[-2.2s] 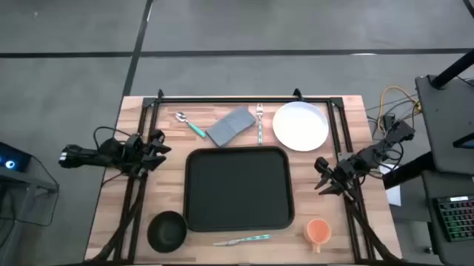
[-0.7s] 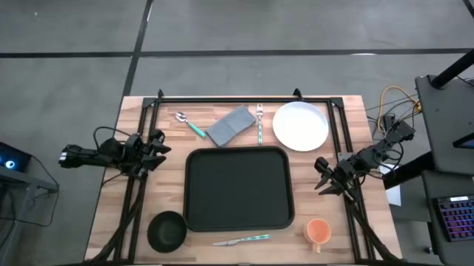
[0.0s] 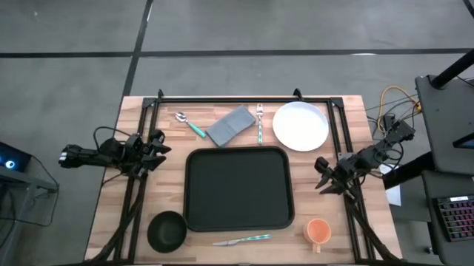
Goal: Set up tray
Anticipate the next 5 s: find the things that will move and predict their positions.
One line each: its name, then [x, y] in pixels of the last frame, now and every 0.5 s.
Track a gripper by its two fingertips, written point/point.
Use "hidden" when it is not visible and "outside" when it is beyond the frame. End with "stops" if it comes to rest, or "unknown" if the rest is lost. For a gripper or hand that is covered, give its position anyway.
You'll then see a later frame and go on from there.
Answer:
robot's left gripper: [171, 150]/[168, 157] [171, 150]/[168, 157] [173, 143]/[171, 150] [189, 154]/[188, 160] [203, 149]/[203, 156] [219, 155]/[220, 161] [219, 152]/[220, 158] [212, 152]/[212, 158] [204, 147]/[204, 154] [208, 150]/[208, 157] [208, 150]/[208, 157]
robot's right gripper: [319, 193]/[316, 189] [307, 165]/[306, 161] [306, 158]/[306, 155] [302, 157]/[303, 155] [310, 159]/[309, 155] [308, 179]/[308, 175] [317, 199]/[318, 195] [321, 214]/[325, 208] [323, 225]/[328, 219] [326, 235]/[332, 231] [329, 230]/[334, 226]

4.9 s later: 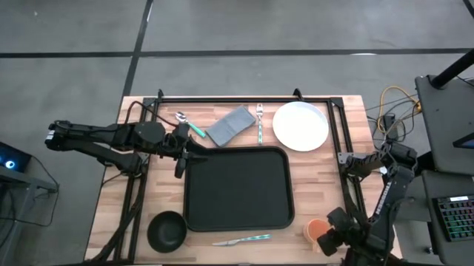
orange mug: [317, 233] [317, 233] [316, 233] [315, 235] [283, 202] [247, 163] [224, 142] [221, 140] [223, 140] [230, 151] [230, 158]
robot's left gripper: [208, 150]/[208, 157] [208, 151]/[208, 157] [208, 151]/[208, 157] [209, 151]/[208, 157] [219, 151]/[220, 157] [219, 131]/[222, 137] [210, 126]/[214, 133] [213, 126]/[218, 132] [213, 128]/[217, 135] [216, 142]/[214, 150] [223, 155]/[219, 162]
robot's right gripper: [330, 231]/[335, 227] [328, 225]/[333, 222] [323, 230]/[327, 228] [324, 230]/[325, 230] [299, 179]/[299, 179] [252, 133]/[252, 133] [232, 131]/[232, 131] [229, 128]/[229, 128] [229, 130]/[229, 129] [233, 143]/[233, 143] [231, 145]/[231, 145]

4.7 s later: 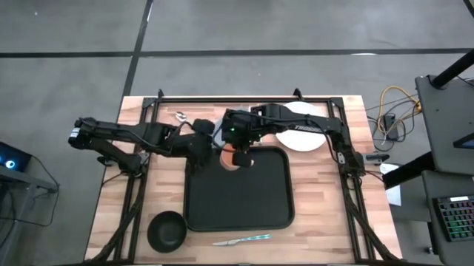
orange mug: [233, 157] [228, 159] [228, 161] [228, 161] [226, 162] [228, 160] [226, 154] [217, 149] [206, 153] [202, 158] [201, 160]
robot's left gripper: [218, 146]/[216, 154] [223, 158]/[220, 165] [223, 166]/[219, 173] [221, 160]/[217, 166] [219, 160]/[215, 166] [219, 165]/[219, 166] [221, 164]/[221, 164] [210, 160]/[210, 160] [203, 165]/[203, 165] stops
robot's right gripper: [233, 145]/[233, 145] [228, 147]/[228, 147] [227, 148]/[227, 148] [228, 147]/[228, 147] [226, 150]/[226, 150] [224, 151]/[224, 150] [223, 151]/[223, 146] [260, 124]/[264, 115] [284, 143]/[289, 134] [286, 170]/[290, 162] [283, 168]/[286, 161]

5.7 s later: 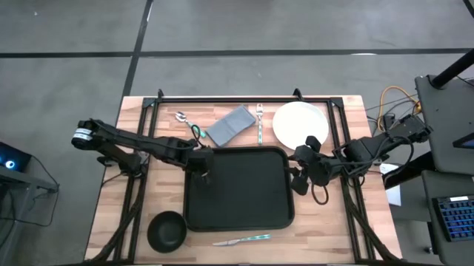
robot's left gripper: [207, 166]/[207, 169] [214, 157]/[214, 160] [222, 154]/[222, 154] [214, 153]/[214, 153] [204, 150]/[204, 150] [197, 149]/[197, 149] [200, 143]/[200, 143] [190, 155]/[190, 155] [186, 156]/[186, 156] [185, 160]/[185, 160] [185, 169]/[185, 169]

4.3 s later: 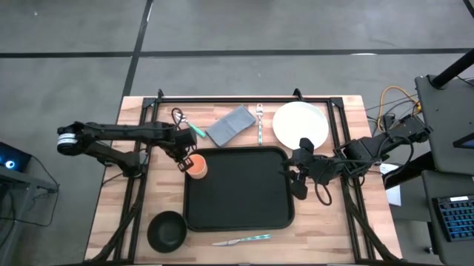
robot's left gripper: [185, 156]/[185, 156] [185, 167]/[185, 167] [188, 162]/[188, 162] [198, 183]/[198, 183] [196, 190]/[196, 190] [198, 186]/[198, 186] [201, 176]/[201, 176] [219, 174]/[219, 174] [209, 137]/[209, 137] stops
robot's right gripper: [278, 172]/[280, 165] [278, 172]/[280, 166] [278, 172]/[280, 166] [279, 172]/[280, 167] [279, 172]/[280, 166] [279, 171]/[280, 165] [280, 175]/[280, 169] [285, 168]/[287, 162] [311, 139]/[319, 135] [322, 136]/[331, 136] [316, 108]/[324, 108]

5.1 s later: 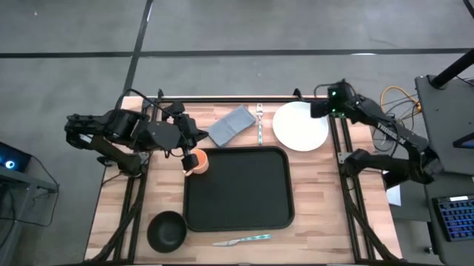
white plate: [301, 126] [301, 126] [301, 126] [301, 126] [299, 128] [303, 117] [293, 121] [271, 142] [249, 162] [236, 179] [236, 191]
robot's left gripper: [208, 134]/[208, 134] [209, 137]/[209, 137] [209, 137]/[209, 137] [209, 139]/[209, 139] [209, 139]/[209, 139] [209, 139]/[209, 139] [209, 139]/[209, 139] [210, 139]/[210, 139] [198, 117]/[198, 117] [179, 106]/[179, 106] [177, 106]/[177, 106]
robot's right gripper: [316, 110]/[324, 109] [325, 124]/[333, 125] [323, 133]/[330, 135] [323, 138]/[328, 139] [322, 138]/[322, 138] [331, 119]/[331, 119] [340, 95]/[340, 95] [327, 95]/[327, 95] [282, 140]/[282, 140] [256, 151]/[256, 151] [255, 169]/[255, 169]

